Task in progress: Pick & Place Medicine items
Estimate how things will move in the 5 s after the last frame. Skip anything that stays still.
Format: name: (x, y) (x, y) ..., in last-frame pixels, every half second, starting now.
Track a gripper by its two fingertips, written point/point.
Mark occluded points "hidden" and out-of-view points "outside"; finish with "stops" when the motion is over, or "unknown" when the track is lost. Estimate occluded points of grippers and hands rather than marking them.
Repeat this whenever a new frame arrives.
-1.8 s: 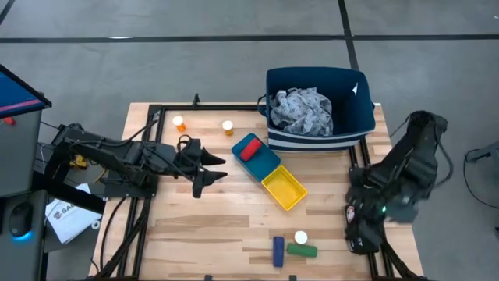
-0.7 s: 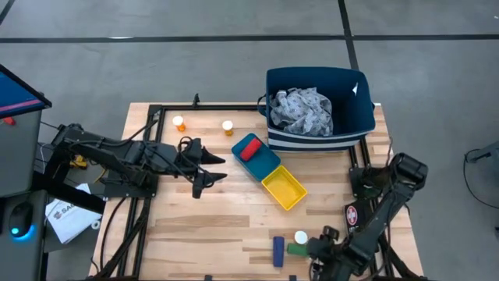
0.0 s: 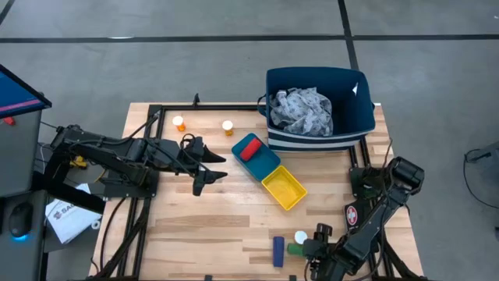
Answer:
green bandage roll: (302, 250) (302, 249) (302, 249) (301, 244) (291, 219) (271, 196) (261, 191) (258, 191) (255, 191) (254, 189) (251, 182)
robot's left gripper: (226, 160)/(228, 173) (226, 160)/(228, 173) (226, 160)/(228, 172) (225, 162)/(227, 175) (236, 165)/(236, 174) (246, 168)/(242, 184) (247, 166)/(242, 184) (246, 172)/(240, 190) (243, 177)/(237, 194) (242, 178)/(236, 195) (245, 174)/(239, 191)
robot's right gripper: (307, 262)/(309, 246) (307, 261)/(309, 246) (309, 257)/(311, 247) (315, 272)/(315, 267) (296, 225)/(298, 218) (276, 204)/(278, 194) (266, 201)/(267, 192) (260, 195)/(261, 187) (261, 197)/(261, 189) (261, 198)/(261, 189) (258, 188)/(258, 180)

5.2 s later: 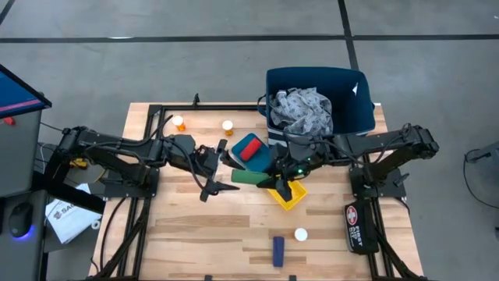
green bandage roll: (250, 178) (250, 177) (249, 177) (249, 177) (249, 176) (245, 177) (240, 178) (235, 179) (238, 173) (247, 163) (252, 159)
robot's left gripper: (245, 171)/(240, 189) (246, 171)/(242, 185) (246, 171)/(243, 182) (246, 171)/(243, 182) (246, 170)/(243, 180) (245, 172)/(243, 181) (242, 178)/(240, 187) (231, 175)/(229, 183) (228, 173)/(228, 180) (243, 164)/(245, 170) (247, 157)/(250, 162)
robot's right gripper: (256, 185)/(256, 177) (255, 185)/(256, 177) (255, 184)/(255, 176) (254, 184)/(254, 176) (254, 185)/(254, 177) (253, 185)/(254, 176) (252, 183)/(253, 175) (252, 182)/(252, 173) (258, 195)/(259, 186) (266, 205)/(268, 197) (271, 206)/(273, 197)

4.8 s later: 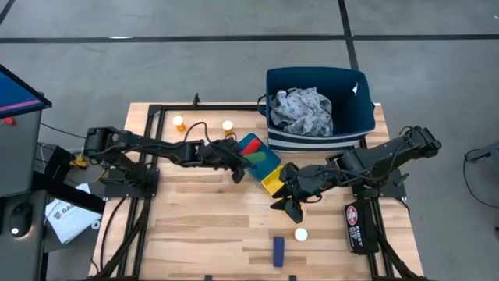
robot's left gripper: (247, 159)/(250, 164) (248, 158)/(252, 162) (250, 155)/(255, 162) (252, 148)/(257, 154) (238, 142)/(242, 150) (224, 138)/(226, 146) (224, 138)/(226, 146) (225, 135)/(226, 143) (223, 139)/(222, 147) (193, 146)/(186, 155) (173, 152)/(163, 161)
robot's right gripper: (270, 207)/(272, 198) (272, 205)/(274, 196) (271, 204)/(273, 194) (270, 201)/(273, 192) (281, 212)/(286, 204) (285, 265)/(291, 262) outside (281, 278)/(292, 277) (273, 259)/(284, 259) (248, 255)/(256, 258) (213, 267)/(218, 270)

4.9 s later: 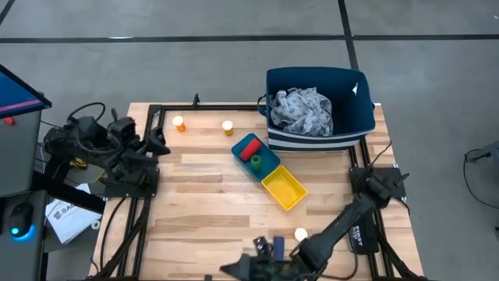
blue bandage roll: (278, 251) hidden hidden hidden hidden hidden hidden hidden (252, 251) (223, 251) (207, 244)
robot's left gripper: (174, 152)/(163, 162) (178, 150)/(168, 161) (184, 152)/(176, 162) (191, 155)/(184, 166) (192, 155)/(184, 166) (191, 156)/(184, 167) (191, 158)/(184, 168) (192, 158)/(185, 168) (198, 173)/(193, 183) (203, 221)/(188, 231) (213, 226)/(196, 239)
robot's right gripper: (220, 264)/(224, 268) (233, 253)/(241, 254) (256, 261)/(264, 262) (266, 262)/(279, 262) (266, 259)/(281, 259) (271, 259)/(282, 259) (272, 260)/(282, 259) (270, 270)/(278, 268) (248, 258)/(255, 254) (215, 260)/(219, 252) (208, 252)/(212, 245)

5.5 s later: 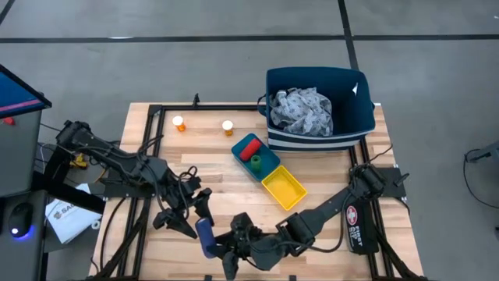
blue bandage roll: (207, 238) (207, 238) (206, 238) (204, 240) (203, 237) (226, 198) (248, 160) (257, 154) (262, 157) stops
robot's left gripper: (213, 227)/(197, 239) (212, 228)/(200, 237) (211, 229)/(202, 236) (209, 230)/(200, 237) (207, 233)/(198, 240) (234, 175)/(232, 184) (252, 145)/(253, 154) (271, 150)/(272, 159) (273, 151)/(275, 159) (267, 145)/(270, 153) (266, 148)/(269, 156)
robot's right gripper: (206, 246)/(211, 239) (206, 245)/(211, 238) (205, 245)/(210, 238) (204, 249)/(210, 240) (212, 269)/(217, 259) outside outside outside stops

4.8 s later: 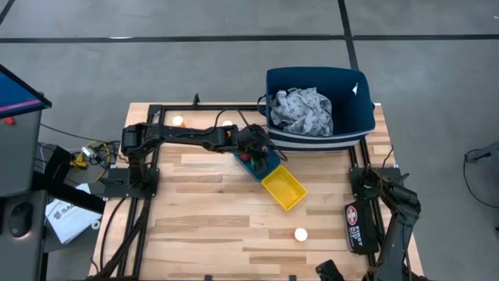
robot's left gripper: (266, 147)/(269, 155) (264, 149)/(267, 157) (263, 145)/(268, 154) (265, 144)/(270, 153) (254, 130)/(260, 139) (247, 131)/(250, 138) (252, 139)/(253, 147) (254, 138)/(256, 146) (255, 138)/(256, 146) (256, 139)/(256, 145) (256, 143)/(256, 145)

